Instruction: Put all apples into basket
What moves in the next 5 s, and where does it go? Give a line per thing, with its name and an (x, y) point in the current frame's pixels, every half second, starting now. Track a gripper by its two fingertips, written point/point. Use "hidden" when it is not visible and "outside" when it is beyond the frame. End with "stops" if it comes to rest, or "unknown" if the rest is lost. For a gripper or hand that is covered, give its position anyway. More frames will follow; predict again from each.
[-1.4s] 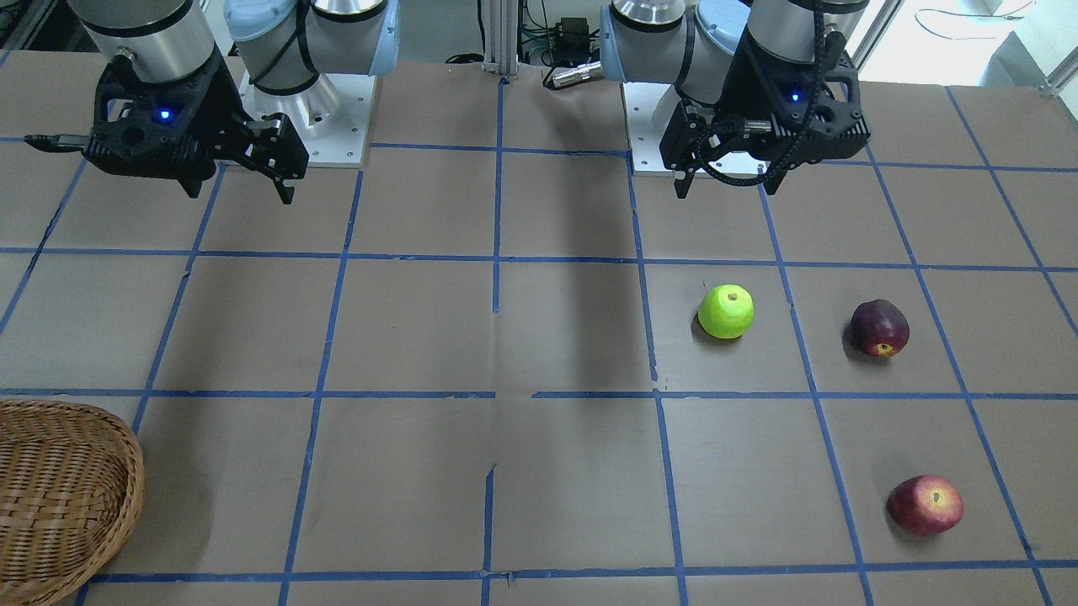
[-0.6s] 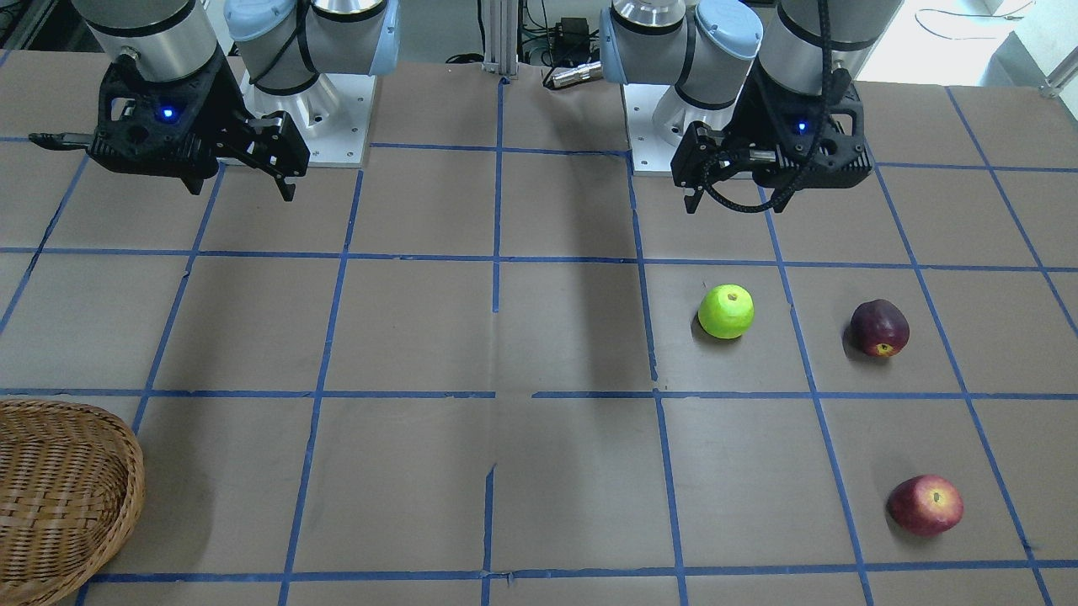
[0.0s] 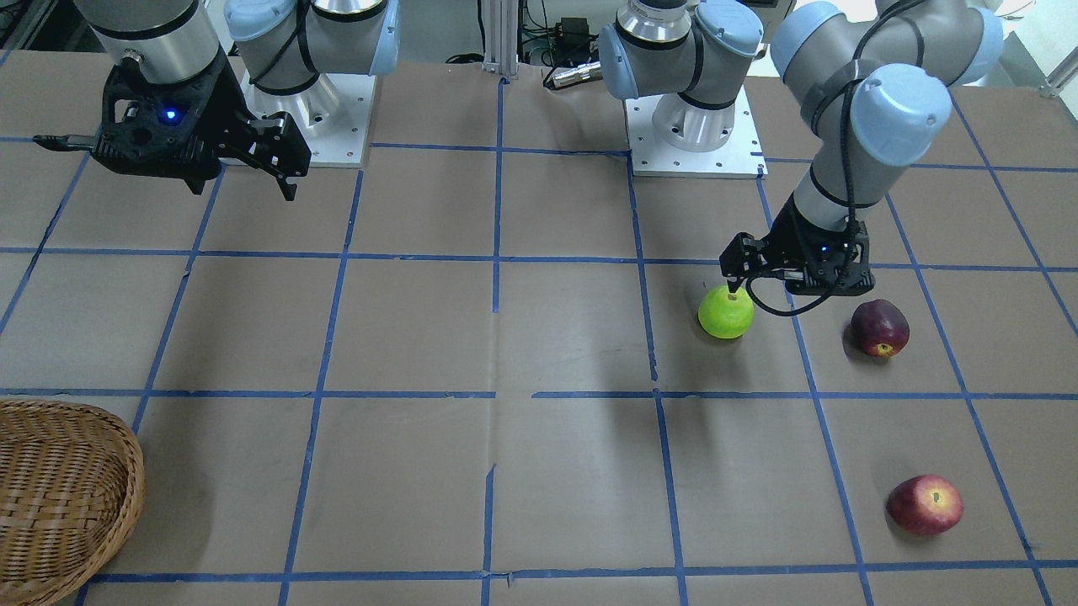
green apple: (726, 311) (726, 311) (726, 311) (716, 328) (601, 359) (508, 388) (505, 395) stops
robot's left gripper: (795, 288)/(732, 287) (761, 309)/(706, 309) (749, 315)/(697, 315) (740, 324)/(694, 332) (621, 348)/(576, 372) (521, 371)/(484, 407) (531, 363)/(485, 401) (681, 342)/(621, 364) (856, 309)/(791, 304) (930, 309)/(871, 295) (901, 330)/(848, 312)
robot's right gripper: (290, 196)/(206, 191) (290, 196)/(206, 190) (290, 196)/(207, 191) (293, 196)/(211, 191) (302, 191)/(222, 185) (308, 207)/(231, 202) (316, 242)/(241, 238) (375, 297)/(304, 292) (467, 348)/(403, 334) (511, 388)/(451, 371) (522, 399)/(463, 383)

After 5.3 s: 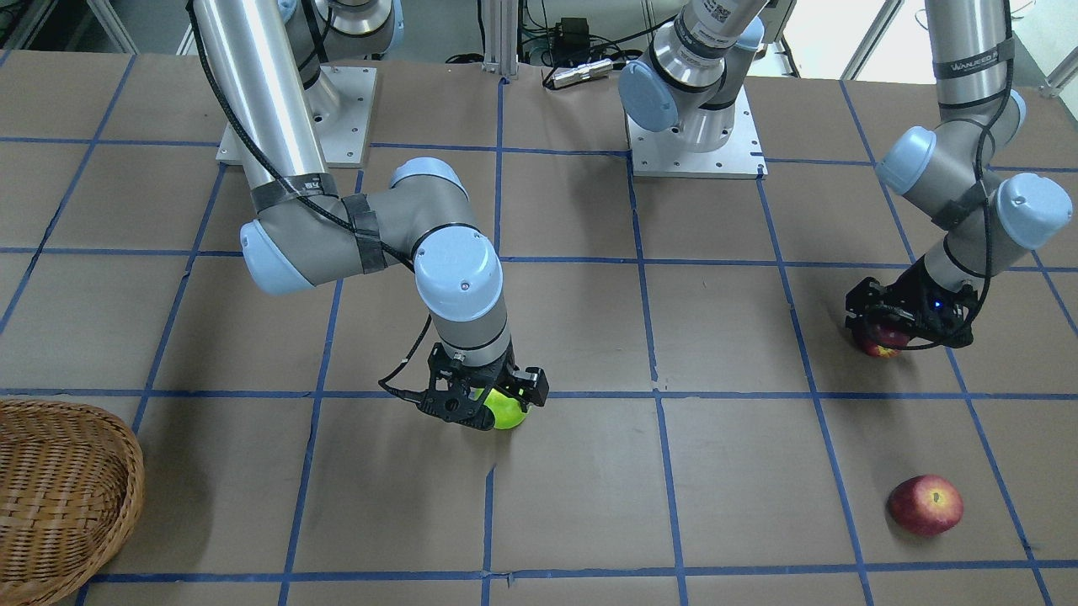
green apple: (504, 399) (506, 400) (431, 413) (296, 435) (160, 458) hidden hidden hidden hidden hidden hidden
dark purple apple: (878, 328) (865, 348) (792, 360) (673, 364) (554, 369) (514, 372) stops
red apple: (925, 505) (925, 505) (925, 505) (925, 505) (925, 505) (925, 505) (925, 505) (925, 505) (925, 505) (923, 502) (906, 468)
robot's left gripper: (897, 341)/(846, 324) (897, 358)/(851, 350) (800, 355)/(754, 359) (659, 340)/(616, 354) (543, 349)/(500, 370) (527, 367)/(476, 394) (620, 383)/(560, 410) (860, 436)/(786, 440) (992, 480)/(917, 466) (966, 503)/(899, 489) (946, 516)/(892, 504)
robot's right gripper: (524, 403)/(466, 387) (534, 408)/(477, 393) (536, 403)/(485, 389) (465, 442)/(411, 423) (244, 472)/(181, 453) (68, 469)/outside outside outside outside (182, 405)/(93, 421) (391, 384)/(314, 395)

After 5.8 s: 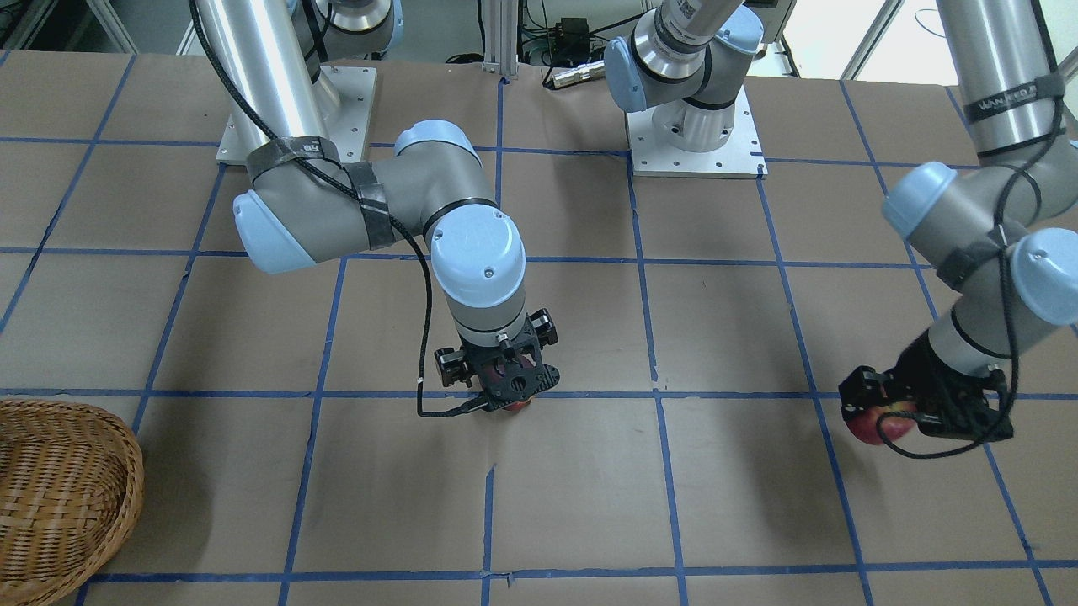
dark purple apple: (507, 375) hidden hidden hidden (204, 460) hidden hidden hidden hidden (0, 485) (0, 485)
red apple: (879, 416) (771, 362) (682, 340) (608, 343) (545, 348) (517, 358) (489, 368) stops
robot's left gripper: (899, 423)/(846, 418) (779, 347)/(730, 352) (711, 330)/(665, 343) (647, 325)/(604, 344) (542, 342)/(502, 368) (517, 355)/(475, 381) (521, 356)/(464, 385) (610, 283)/(535, 295) (727, 185)/(650, 183) (775, 191)/(692, 188) (772, 197)/(689, 192)
robot's right gripper: (529, 353)/(470, 376) (539, 354)/(486, 378) (539, 373)/(490, 395) (445, 413)/(391, 426) (180, 466)/(115, 465) (30, 484)/outside (10, 493)/outside (12, 486)/outside (175, 442)/(94, 436) (418, 408)/(349, 397) (504, 389)/(440, 379)

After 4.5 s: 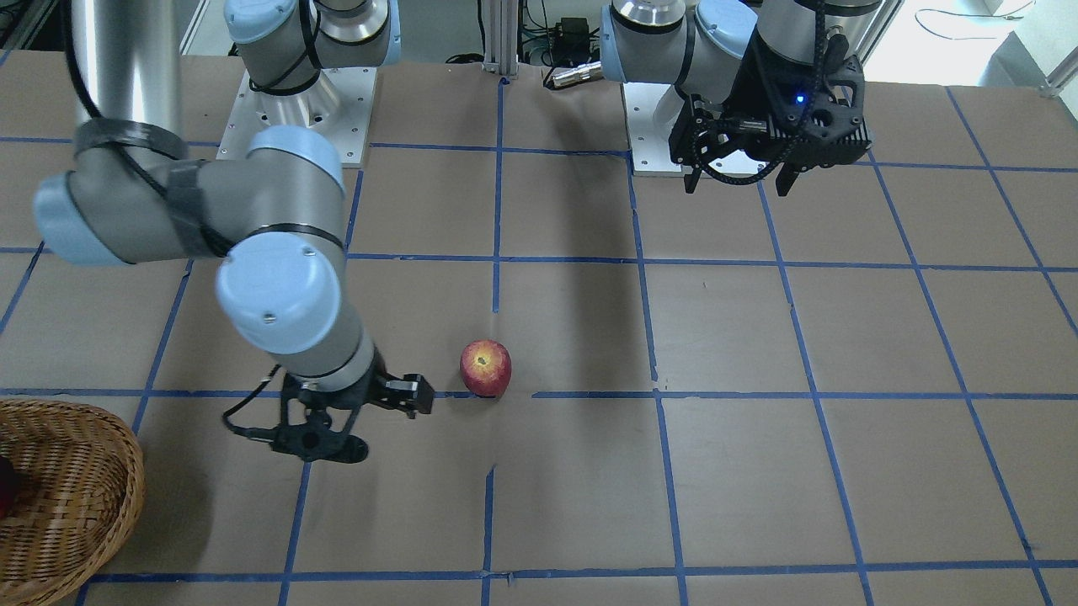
red apple: (485, 367) (485, 367) (485, 367) (469, 369) (342, 388) (215, 407) (114, 426) (92, 449) (70, 471) (56, 485) (56, 485)
robot's right gripper: (403, 409)/(332, 399) (501, 390)/(438, 380) (508, 382)/(448, 373) (512, 370)/(456, 361) (509, 373)/(464, 363) (374, 387)/(321, 373) (118, 438)/(54, 429) (65, 482)/(1, 477) (87, 480)/(23, 477) (86, 432)/(6, 428) (142, 264)/(53, 259)

